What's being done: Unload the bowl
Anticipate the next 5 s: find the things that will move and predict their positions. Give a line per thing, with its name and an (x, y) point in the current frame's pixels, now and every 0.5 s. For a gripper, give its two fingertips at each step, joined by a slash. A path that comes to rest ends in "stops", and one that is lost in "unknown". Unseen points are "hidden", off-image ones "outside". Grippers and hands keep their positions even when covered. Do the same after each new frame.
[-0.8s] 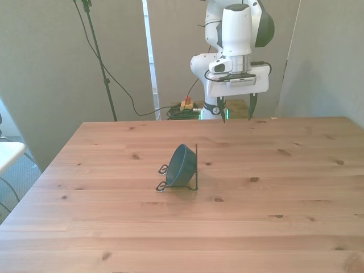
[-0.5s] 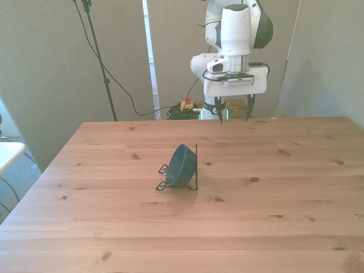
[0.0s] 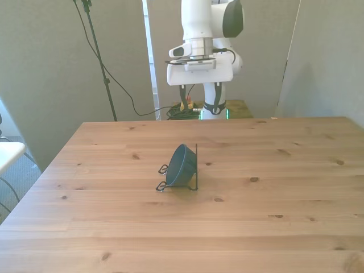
dark blue bowl: (181, 165) (181, 165) (181, 165) (181, 165) (181, 165) (181, 164) (180, 163) (180, 160) (189, 147) (197, 134) (203, 131)
gripper: (188, 113)/(213, 111) (161, 121)/(187, 116) (163, 137)/(188, 127) (165, 149)/(187, 136) (167, 153)/(187, 138) (178, 154)/(188, 143) (184, 151)/(187, 148) (189, 146)/(189, 146) (188, 132)/(188, 132) (202, 113)/(202, 113) (220, 127)/(220, 127)

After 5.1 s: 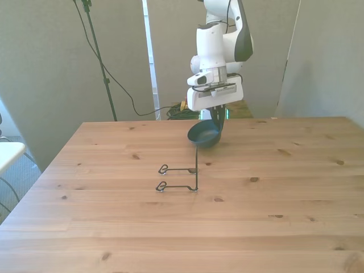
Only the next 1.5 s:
dark blue bowl: (204, 134) (200, 137) stops
gripper: (219, 130)/(219, 130) (214, 137)/(214, 137) (212, 137)/(214, 137) (209, 128)/(220, 131)

